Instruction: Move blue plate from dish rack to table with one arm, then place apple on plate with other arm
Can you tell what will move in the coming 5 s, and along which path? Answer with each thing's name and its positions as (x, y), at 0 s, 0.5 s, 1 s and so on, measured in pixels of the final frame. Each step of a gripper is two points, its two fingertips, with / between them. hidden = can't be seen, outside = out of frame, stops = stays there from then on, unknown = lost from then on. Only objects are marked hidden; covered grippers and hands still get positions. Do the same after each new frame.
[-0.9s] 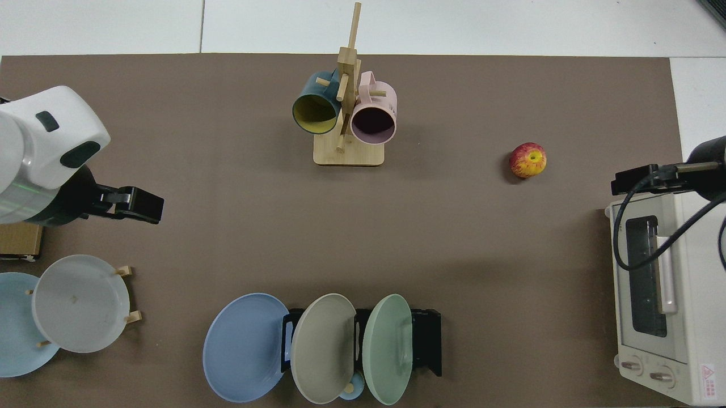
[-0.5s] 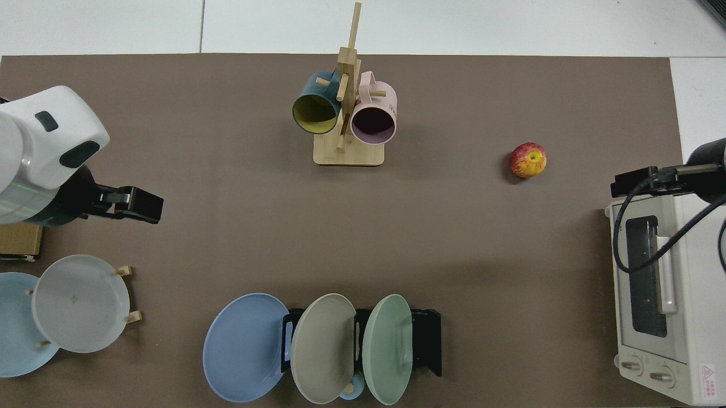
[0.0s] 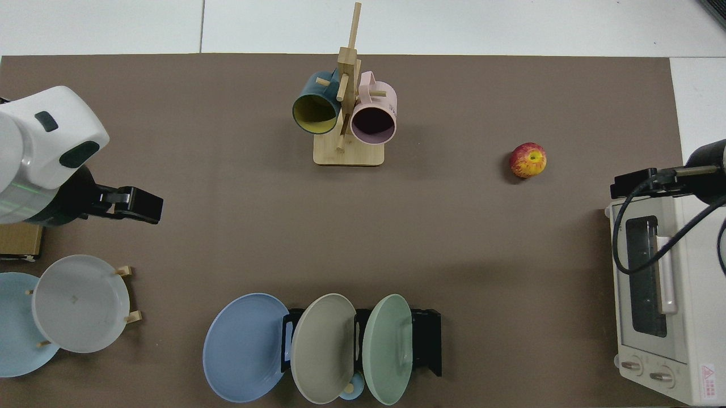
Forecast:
blue plate: (246, 347) (246, 347) (246, 347) (246, 347) (246, 347) (253, 348) (248, 332) (246, 263) (291, 225) (315, 224) (348, 239)
red-yellow apple: (528, 160) (528, 160) (528, 160) (528, 160) (528, 160) (528, 160) (528, 160) (528, 160) (528, 160) (528, 160) (545, 165)
robot's left gripper: (154, 218)/(89, 214) (170, 240)/(108, 238) (204, 302)/(152, 300) (238, 337)/(191, 333) (255, 348)/(208, 341) (247, 345)/(232, 343) (221, 314)/(213, 313) (214, 246)/(207, 247) (275, 217)/(270, 218) (315, 235)/(310, 236) (336, 238)/(314, 239)
robot's right gripper: (674, 191)/(617, 193) (673, 193)/(616, 194) (669, 197)/(613, 198) (641, 199)/(589, 201) (608, 182)/(560, 184) (576, 164)/(534, 166) (549, 166)/(510, 169) (546, 163)/(508, 166) (541, 160)/(511, 162) (542, 159)/(512, 161) (561, 162)/(527, 164)

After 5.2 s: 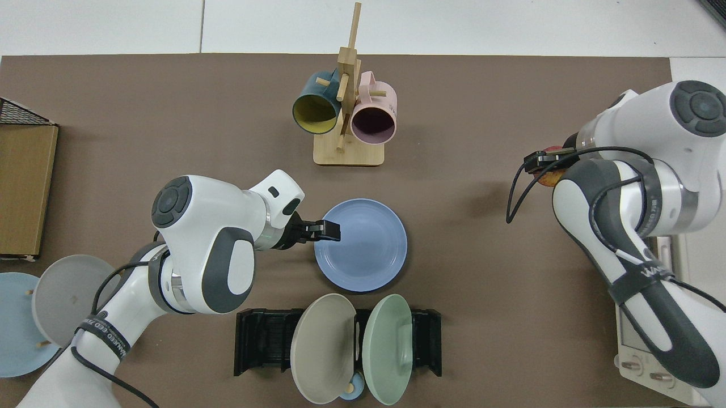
red-yellow apple: (552, 167) (528, 184) (472, 200) (448, 209) hidden hidden hidden (360, 249) stops
robot's left gripper: (339, 237)/(309, 239) (276, 222)/(231, 218) (172, 212)/(112, 203) (126, 231)/(58, 223) (124, 220)/(58, 214) stops
robot's right gripper: (565, 166)/(531, 168) (547, 183)/(511, 183) (480, 205)/(443, 199) (416, 235)/(381, 227) (380, 241)/(348, 232) (380, 248)/(350, 238) (379, 254)/(340, 242) (434, 214)/(388, 203) (530, 174)/(483, 168) (601, 178)/(550, 173) (643, 192)/(586, 188)

